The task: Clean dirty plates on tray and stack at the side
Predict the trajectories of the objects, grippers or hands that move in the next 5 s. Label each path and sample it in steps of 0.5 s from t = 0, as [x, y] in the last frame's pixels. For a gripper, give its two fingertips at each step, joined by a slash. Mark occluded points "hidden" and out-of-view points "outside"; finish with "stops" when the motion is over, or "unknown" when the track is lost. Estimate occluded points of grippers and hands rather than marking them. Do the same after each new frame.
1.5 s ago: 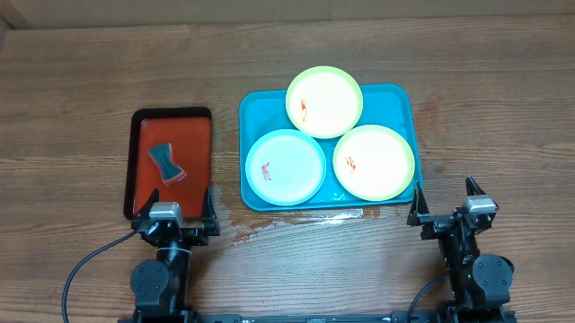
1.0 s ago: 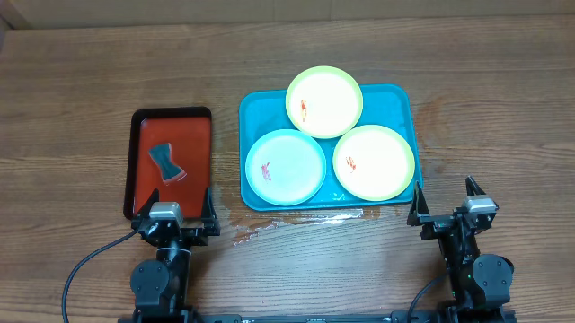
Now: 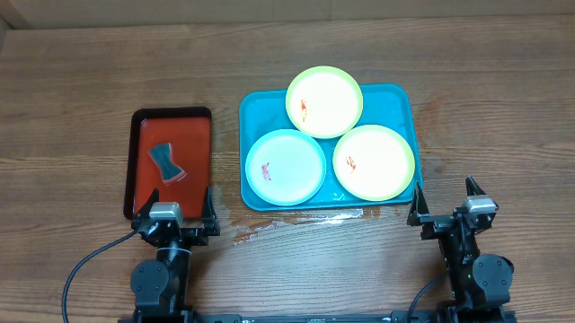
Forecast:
robot's left gripper: [158, 191]/[205, 188] [158, 191]/[205, 188] [158, 191]/[205, 188] [158, 191]/[205, 188] [142, 175]/[198, 178] [117, 154]/[185, 158] [166, 76]/[217, 89] [159, 101]/[204, 98] [139, 132]/[181, 114] [140, 159]/[175, 137] [153, 158]/[179, 140]

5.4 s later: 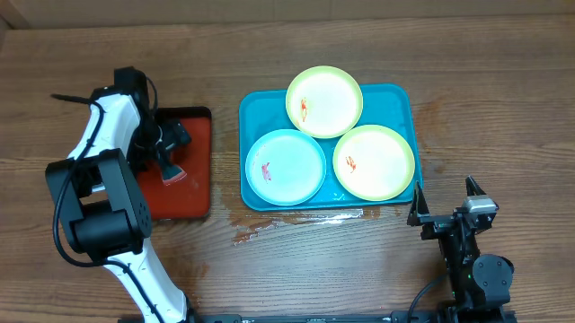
green and pink sponge: [166, 163] [166, 163] [168, 157] [168, 156] [167, 154] [163, 148] [159, 141] [150, 127] [152, 127] [204, 131] [267, 150]
robot's left gripper: [149, 169]/[184, 148] [162, 166]/[178, 155] [148, 162]/[181, 141] [158, 151]/[170, 143] [161, 171]/[185, 156] [157, 168]/[190, 147] [169, 158]/[170, 158] [146, 123]/[146, 123] [167, 164]/[167, 164] [204, 119]/[204, 119] [284, 152]/[284, 152]

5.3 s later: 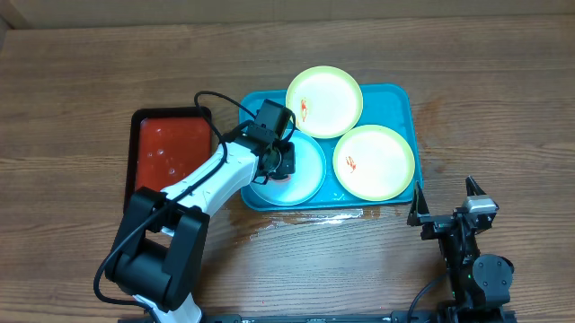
robot's left gripper: [278, 161]/[282, 161] [277, 133]/[287, 133] [207, 121]/[247, 108] [209, 122]/[248, 108] [209, 122]/[249, 108] [209, 122]/[249, 108] [210, 122]/[250, 108] [222, 123]/[251, 114] [260, 152]/[283, 148] [266, 159]/[285, 155] [276, 161]/[291, 159]
robot's right gripper: [417, 183]/[466, 179] [417, 183]/[466, 179] [417, 179]/[467, 170] [421, 184]/[481, 155] [368, 88]/[397, 75] [302, 138]/[322, 133] [315, 154]/[334, 149] [317, 160]/[330, 157] [322, 160]/[327, 160] stops

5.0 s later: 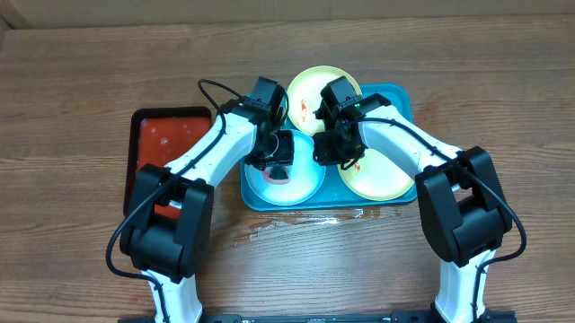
green and pink sponge: [278, 164] [279, 165] [280, 165] [272, 165] [269, 159] [282, 152] [282, 150] [278, 141] [255, 133] [232, 125] [209, 117]
light blue plate: [285, 167] [285, 167] [285, 167] [284, 167] [282, 167] [282, 167] [283, 167] [282, 167] [284, 163] [285, 159] [287, 154]
robot's left gripper: [276, 161]/[291, 159] [279, 160]/[284, 159] [281, 161]/[282, 161] [268, 165]/[269, 165] [254, 148]/[254, 148] [285, 149]/[285, 149] [261, 153]/[262, 153] [280, 139]/[281, 139] [286, 177]/[287, 177] [243, 157]/[243, 157] [200, 111]/[200, 111]
robot's right gripper: [324, 161]/[324, 161] [324, 161]/[324, 161] [324, 161]/[324, 161] [323, 161]/[324, 161] [322, 161]/[322, 161] [322, 161]/[322, 161] [322, 161]/[322, 161] [322, 161]/[322, 161] [321, 161]/[321, 161] [321, 161]/[321, 161] [324, 140]/[324, 140]

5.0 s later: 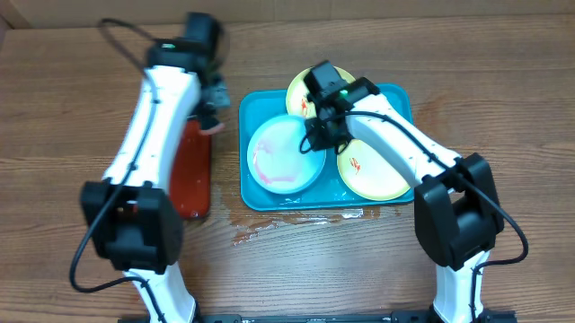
green and pink sponge: [209, 117] [167, 129] [160, 131] [160, 131] [161, 131] [161, 131] [161, 131] [162, 129] [165, 126] [183, 121] [182, 119]
light blue plate: [287, 154] [289, 110] [308, 99] [332, 97] [356, 95] [421, 95] [452, 104] [463, 102] stops
robot's left gripper: [200, 111]/[200, 111] [152, 126]/[152, 126] [152, 126]/[153, 126] [153, 126]/[153, 126] [154, 125]/[154, 125] [154, 125]/[154, 125] [154, 125]/[154, 125] [154, 125]/[154, 125] [160, 120]/[160, 120] [176, 115]/[177, 115] [176, 113]/[177, 113]
robot's right gripper: [324, 140]/[324, 140] [311, 89]/[311, 89] [296, 84]/[296, 84] [292, 99]/[292, 99] [381, 77]/[381, 77] [477, 96]/[477, 96] [490, 117]/[490, 117] [488, 108]/[501, 116] [394, 81]/[412, 81] [355, 96]/[377, 90] [349, 100]/[363, 97]

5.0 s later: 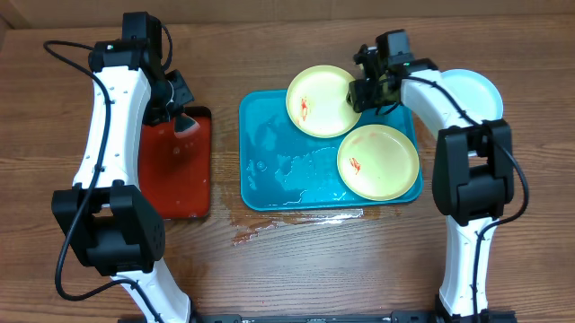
green and pink sponge: [182, 119] [204, 118] [239, 116] [259, 123] [278, 130] [279, 118] [295, 124] [273, 132] [235, 106] [209, 103] [185, 108]
yellow-green plate: [324, 101] [306, 115] [292, 132] [292, 130] [293, 128] [291, 127] [291, 127] [291, 127] [300, 127] [304, 114] [307, 99]
robot's left gripper: [176, 113]/[177, 113] [184, 112]/[184, 111] [238, 107]/[238, 107] [288, 116]/[288, 116] [280, 125]/[280, 125] [266, 109]/[266, 109] [298, 115]/[299, 115] [269, 129]/[269, 129] [230, 98]/[230, 98] [176, 104]/[176, 103] [170, 104]/[170, 104]
robot's right gripper: [349, 100]/[363, 97] [341, 109]/[341, 109] [330, 128]/[330, 128] [332, 127]/[332, 127] [330, 126]/[330, 126] [328, 125]/[329, 125] [328, 125]/[328, 125] [329, 126]/[329, 126] [338, 124]/[338, 124] [326, 77]/[326, 77] [325, 57]/[325, 57]

